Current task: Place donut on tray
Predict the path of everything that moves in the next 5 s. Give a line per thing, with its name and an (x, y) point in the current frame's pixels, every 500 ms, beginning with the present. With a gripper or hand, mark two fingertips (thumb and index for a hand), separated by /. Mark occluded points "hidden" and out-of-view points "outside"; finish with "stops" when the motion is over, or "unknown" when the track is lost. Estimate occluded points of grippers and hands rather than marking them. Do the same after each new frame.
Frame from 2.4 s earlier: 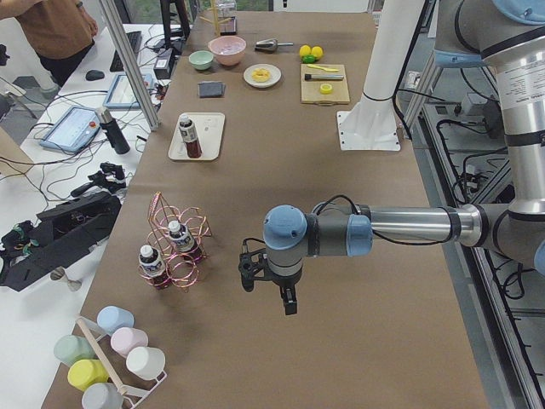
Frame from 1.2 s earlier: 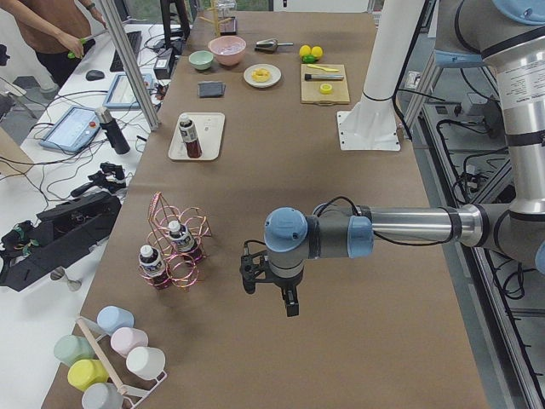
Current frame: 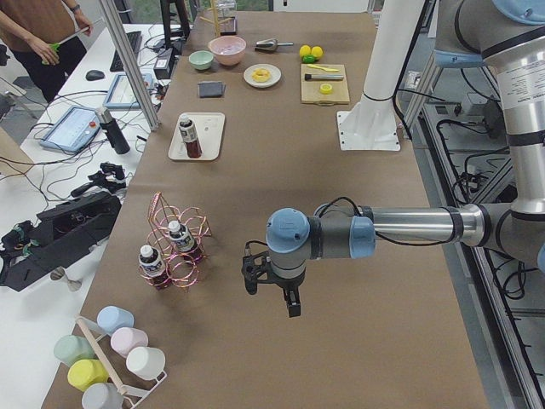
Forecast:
human hand on the left: (55, 52)/(57, 62) (38, 64)/(39, 74) (35, 67)/(34, 77) (41, 62)/(41, 72) (49, 56)/(50, 66) (54, 55)/(53, 65) (59, 55)/(57, 65) stops
human hand on the right: (83, 28)/(88, 35) (64, 27)/(68, 36) (63, 27)/(67, 36) (71, 26)/(75, 34) (80, 24)/(84, 31) (84, 25)/(88, 31) (88, 25)/(93, 31) stops

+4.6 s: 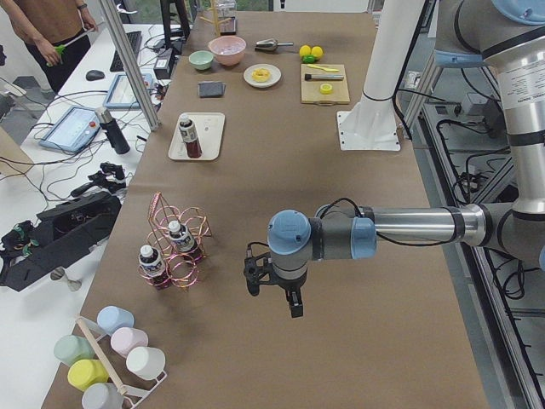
white plate with yellow donut: (262, 76) (262, 76) (262, 76) (262, 76) (262, 76) (263, 77) (264, 77) (253, 85) (235, 97) (216, 109) (207, 115)
left gripper (far arm): outside outside (265, 44)/(265, 40) (266, 52)/(266, 48) (269, 64)/(269, 60) (269, 67)/(269, 63) (268, 70)/(268, 67) (258, 77)/(259, 75) (243, 88)/(244, 85) (228, 98)/(230, 95) (221, 105)/(223, 103)

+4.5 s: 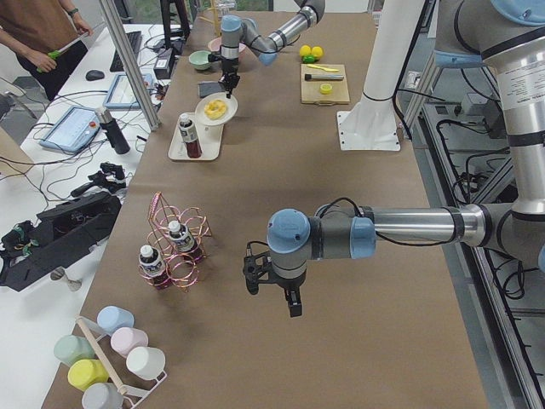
white plate with yellow donut: (216, 109) (207, 115) (198, 120) (197, 124) stops
left gripper (far arm): (228, 98)/(230, 95) (221, 105)/(223, 103) (213, 112)/(215, 110) (213, 104)/(222, 102) (215, 94)/(231, 92) (235, 73)/(246, 70) (255, 51)/(261, 48) (273, 32)/(275, 27) (278, 25)/(279, 21) (283, 18)/(283, 14) (285, 14)/(285, 11)
human hand on the left: (54, 61)/(52, 72) (56, 62)/(54, 72) (57, 63)/(55, 73) (57, 63)/(55, 73) (56, 62)/(54, 73) (51, 50)/(51, 62) (47, 38)/(49, 51) (42, 27)/(46, 40) (42, 21)/(46, 34) (41, 15)/(45, 27) (41, 12)/(45, 24)
human hand on the right: (82, 31)/(87, 37) (80, 31)/(85, 37) (78, 31)/(83, 37) (77, 31)/(83, 37) (78, 31)/(83, 37) (95, 32)/(101, 38) (111, 34)/(118, 40) (124, 36)/(131, 41) (104, 33)/(109, 39) (84, 31)/(88, 37) (73, 30)/(77, 37)

